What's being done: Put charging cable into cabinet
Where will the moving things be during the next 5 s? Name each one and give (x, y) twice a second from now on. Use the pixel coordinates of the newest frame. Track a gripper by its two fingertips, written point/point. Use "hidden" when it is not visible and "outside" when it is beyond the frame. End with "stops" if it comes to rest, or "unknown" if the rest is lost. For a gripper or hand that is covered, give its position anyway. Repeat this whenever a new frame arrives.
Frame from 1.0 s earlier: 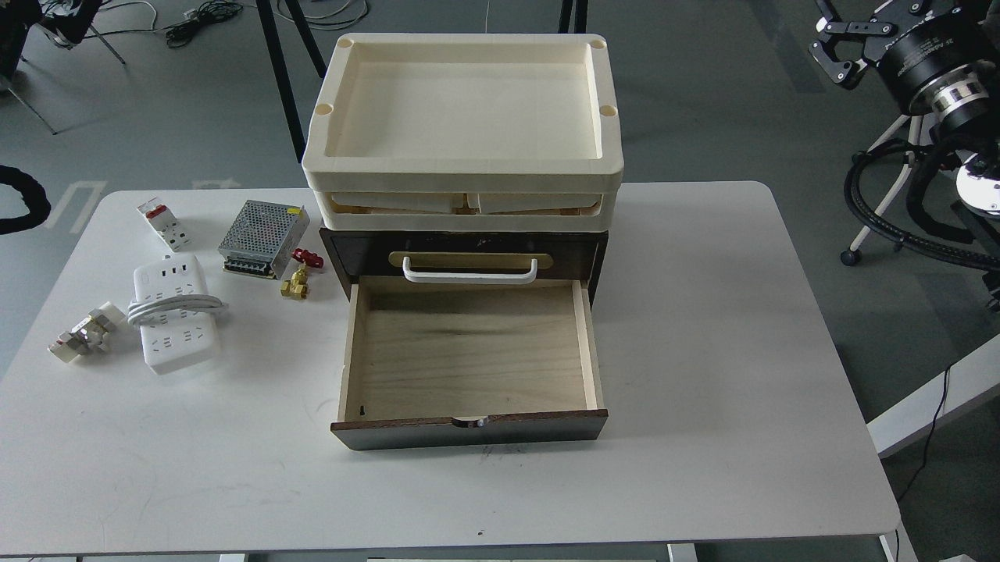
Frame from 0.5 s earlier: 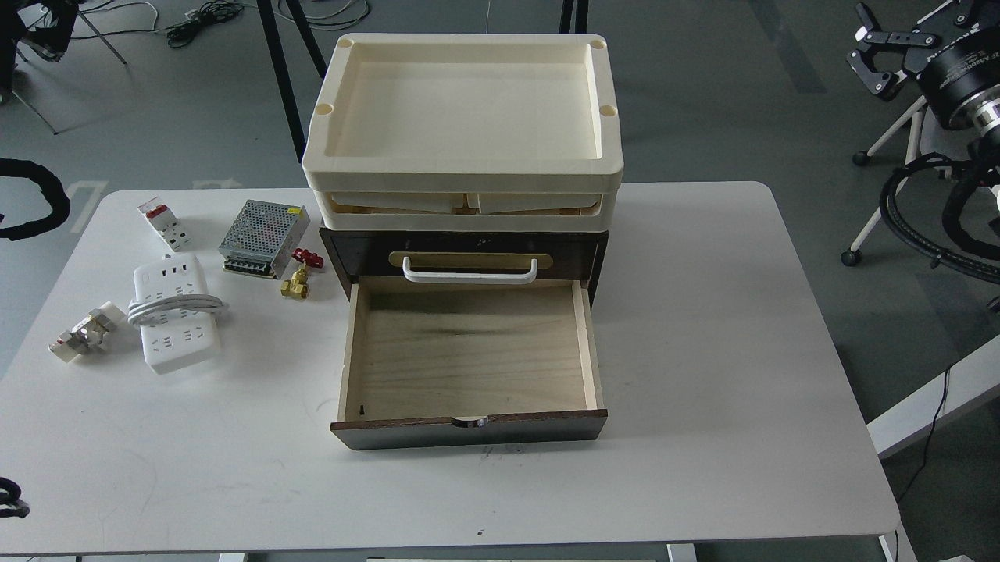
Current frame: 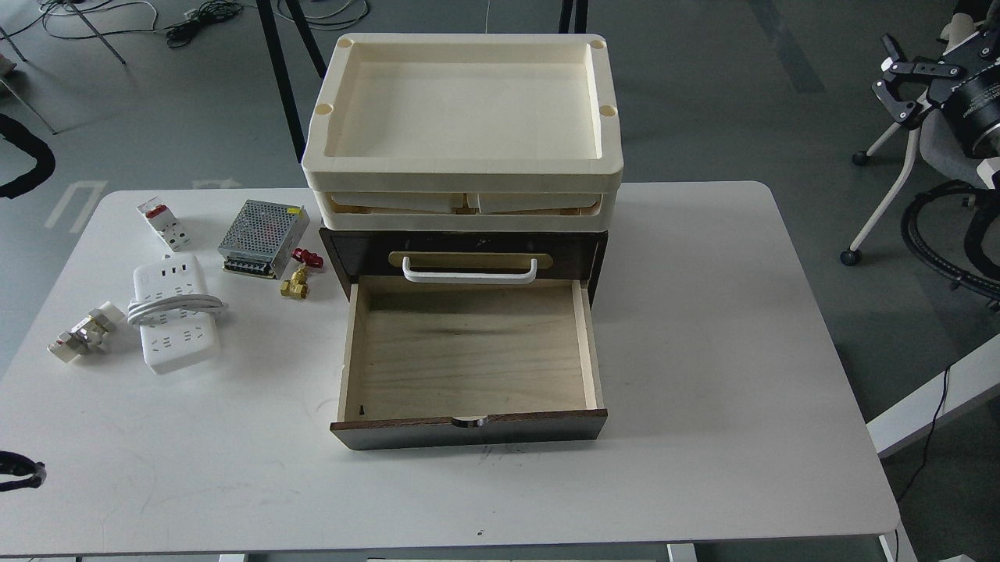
white power strip with coiled cable: (175, 314) (175, 314) (175, 314) (175, 314) (175, 314) (175, 314) (175, 314) (175, 314) (178, 311) (192, 295) (192, 311)
robot's left gripper: outside outside (138, 10)/(117, 32) (116, 300)/(53, 263) (178, 302)/(124, 266) (195, 308)/(147, 275) (180, 311)/(137, 283) (188, 303)/(162, 284) (184, 300)/(171, 290) (186, 271)/(185, 270) (123, 241)/(122, 241)
robot's right gripper: outside/(896, 35) outside/(906, 40) outside/(938, 43) outside/(935, 58) outside/(924, 83) outside/(922, 95) outside/(922, 103) outside/(918, 115) outside/(914, 117) outside/(916, 128) outside/(923, 133)

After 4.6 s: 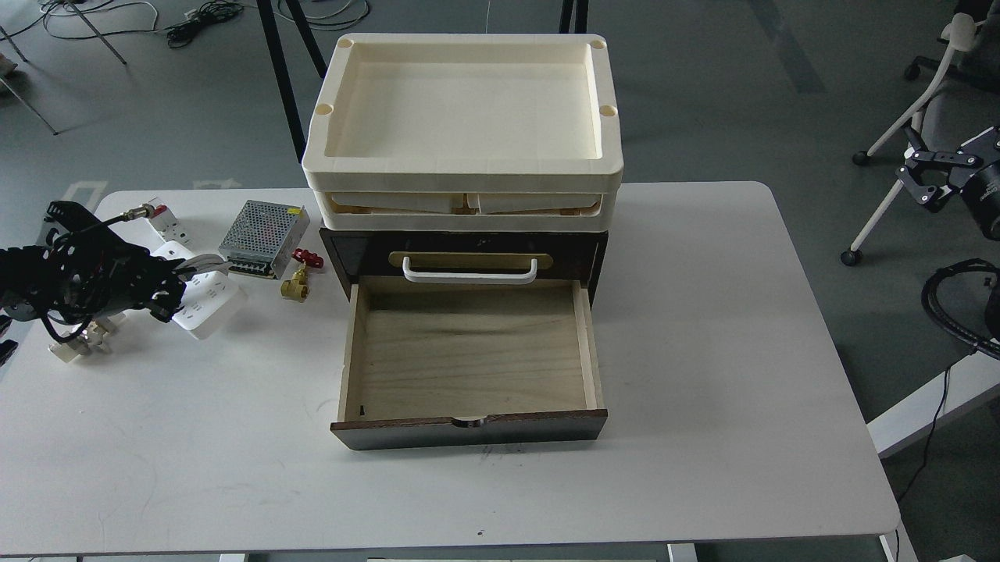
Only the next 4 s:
white power strip with coiled cable: (192, 289) (191, 316) (191, 343) (311, 334) (415, 307) (432, 322) (423, 332) (442, 355) (455, 367)
robot's left gripper: (184, 261)/(184, 261) (108, 239)/(108, 238) (144, 298)/(144, 297) (287, 314)/(287, 314) (393, 265)/(393, 265) (411, 293)/(411, 293) (407, 306)/(407, 306) (423, 329)/(414, 333) (403, 276)/(390, 307)
robot's right gripper: outside/(918, 129) outside/(926, 130) outside/(929, 129) outside/(943, 144) outside/(946, 159) outside/(945, 160) outside/(946, 165) stops

